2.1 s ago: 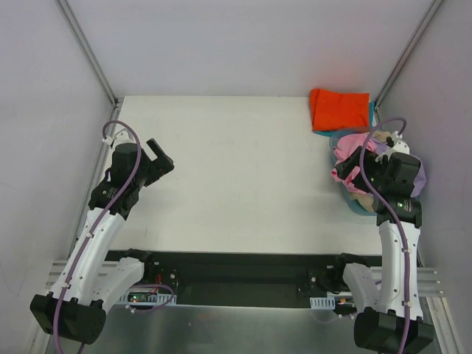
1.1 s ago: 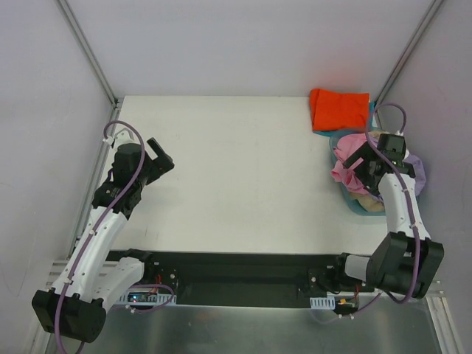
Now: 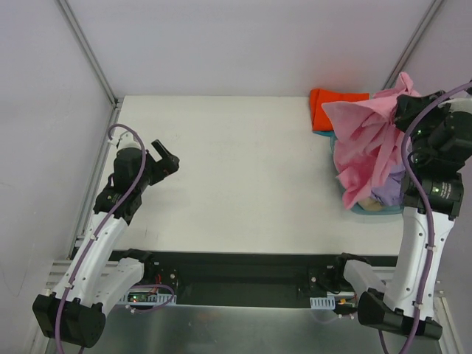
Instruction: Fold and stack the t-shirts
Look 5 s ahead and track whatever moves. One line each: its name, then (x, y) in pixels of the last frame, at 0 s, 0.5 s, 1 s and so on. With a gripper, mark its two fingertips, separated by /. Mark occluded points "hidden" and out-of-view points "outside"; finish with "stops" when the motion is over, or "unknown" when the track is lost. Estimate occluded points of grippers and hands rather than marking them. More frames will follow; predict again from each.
pink t-shirt: (369, 139) (298, 118) (246, 140) (244, 173) (244, 174) (245, 174) (241, 174) (231, 166) (234, 150) (227, 160) (219, 112)
robot's left gripper: (154, 170)/(176, 158) (151, 174)/(172, 162) (143, 184)/(164, 169) (152, 192)/(173, 177) (172, 181)/(188, 166) (191, 171)/(191, 171) (187, 176)/(187, 175) (169, 143)/(170, 143) (111, 90)/(112, 89) (73, 55)/(74, 54) (119, 7)/(119, 7)
robot's right gripper: (403, 96)/(404, 96) (301, 66)/(302, 65) (260, 82)/(261, 82) (299, 151)/(321, 155) (245, 196)/(265, 184) (232, 214)/(250, 200) (238, 211)/(239, 210) (284, 161)/(284, 161) (345, 112)/(345, 112) (369, 89)/(370, 89) (327, 32)/(327, 32)

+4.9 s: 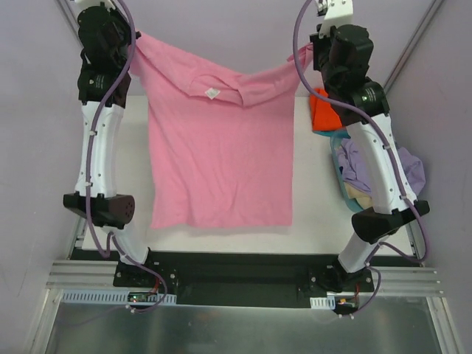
pink t-shirt: (220, 139) (225, 92) (237, 148) (236, 166) (235, 166) (232, 171) (230, 180) (229, 178) (232, 175) (236, 170) (235, 170)
robot's left gripper: (121, 15)/(122, 15) (91, 41)/(92, 41) (157, 205)/(164, 195) (163, 184)/(181, 166) (191, 165)/(210, 153) (203, 207)/(224, 197) (215, 180)/(238, 176) (181, 152)/(201, 140) (175, 176)/(193, 162) (171, 198)/(189, 181) (170, 164)/(190, 150)
robot's right gripper: (325, 41)/(326, 41) (350, 47)/(351, 47) (326, 157)/(340, 157) (303, 167)/(329, 170) (283, 193)/(306, 196) (276, 165)/(299, 165) (268, 140)/(290, 137) (250, 204)/(272, 203) (265, 182)/(286, 189) (289, 143)/(309, 151) (280, 192)/(302, 198)

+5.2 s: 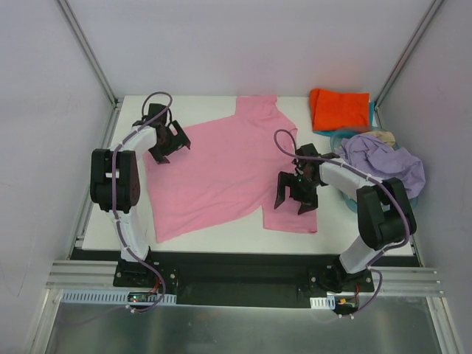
robot's left gripper: (168, 160)/(188, 148) (166, 142)/(186, 132) (167, 142)/(186, 132) (160, 164)/(181, 151) (160, 187)/(180, 173) (140, 188)/(160, 169) (141, 237)/(151, 219) (148, 225)/(151, 218) (150, 217)/(150, 216) stops
robot's right gripper: (276, 207)/(298, 212) (285, 224)/(308, 231) (279, 171)/(302, 175) (279, 177)/(301, 182) (285, 198)/(307, 204) (309, 166)/(335, 173) (309, 170)/(333, 178) (305, 176)/(329, 184) (280, 233)/(303, 229) (287, 256)/(305, 254) (295, 250)/(296, 249)

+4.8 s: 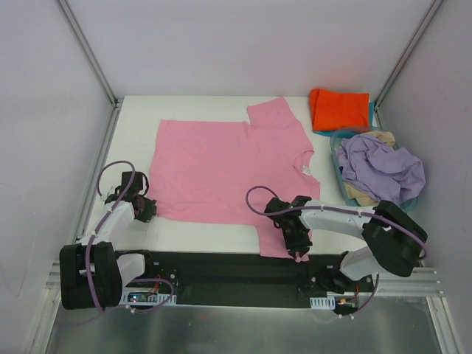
pink t-shirt: (240, 176) (239, 175) (237, 182) (235, 172) (236, 165) stops
robot's left gripper: (152, 214)/(153, 213) (150, 217)/(150, 217) (145, 229)/(146, 228) (149, 196)/(149, 195) (150, 175)/(151, 175) (144, 172)/(159, 151) (152, 190)/(167, 170) (153, 195)/(168, 175) stops
robot's right gripper: (295, 255)/(300, 255) (291, 244)/(292, 244) (293, 258)/(293, 258) (291, 202)/(292, 202) (294, 170)/(296, 170) (285, 164)/(309, 167) (272, 178)/(291, 184) (273, 183)/(284, 187) (275, 191)/(283, 194) (274, 175)/(275, 175) (254, 150)/(274, 154)

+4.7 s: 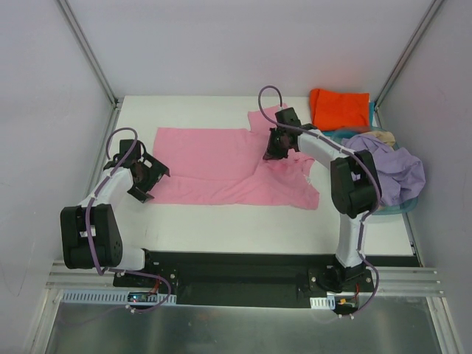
pink t-shirt: (235, 163) (235, 164) (235, 166) (236, 176) (237, 189) stops
robot's left gripper: (152, 195)/(168, 175) (152, 192)/(168, 172) (161, 190)/(176, 171) (159, 210)/(174, 190) (151, 205)/(167, 185) (147, 187)/(164, 167) (144, 159)/(162, 142) (150, 147)/(165, 135) (152, 154)/(165, 144) (156, 152)/(158, 150) (159, 152)/(160, 152)
robot's right gripper: (264, 157)/(266, 158) (262, 158)/(283, 161) (274, 181)/(296, 185) (279, 202)/(301, 207) (277, 199)/(299, 204) (268, 176)/(289, 178) (269, 132)/(290, 132) (273, 120)/(293, 120) (274, 127)/(294, 128) (276, 132)/(283, 132) (279, 134)/(279, 134)

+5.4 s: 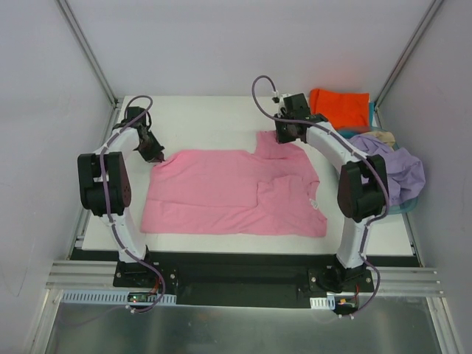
pink t-shirt: (236, 190) (235, 198) (235, 204) stops
robot's left gripper: (163, 160)/(163, 159) (158, 176)/(159, 176) (151, 185)/(152, 184) (136, 204)/(153, 187) (147, 188)/(165, 170) (153, 205)/(172, 188) (149, 196)/(168, 179) (148, 193)/(167, 175) (155, 192)/(174, 175) (163, 198)/(182, 182) (163, 198)/(182, 182)
robot's right gripper: (278, 139)/(278, 139) (294, 166)/(294, 166) (302, 185)/(302, 185) (297, 211)/(311, 209) (283, 187)/(306, 185) (287, 194)/(295, 193) (286, 203)/(286, 203) (271, 235)/(284, 225) (278, 209)/(301, 208) (287, 223)/(301, 227) (294, 228)/(300, 230)

